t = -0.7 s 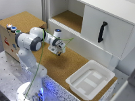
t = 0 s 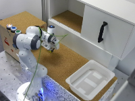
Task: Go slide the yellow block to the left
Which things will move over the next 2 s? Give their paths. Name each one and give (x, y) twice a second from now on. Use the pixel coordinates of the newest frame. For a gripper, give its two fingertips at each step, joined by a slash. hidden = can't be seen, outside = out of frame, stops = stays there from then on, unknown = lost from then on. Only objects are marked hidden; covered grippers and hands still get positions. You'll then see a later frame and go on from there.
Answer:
gripper: (52, 48)/(52, 48) (50, 46)/(50, 46) (49, 44)/(48, 43) (50, 46)/(45, 43) (51, 46)/(45, 43)

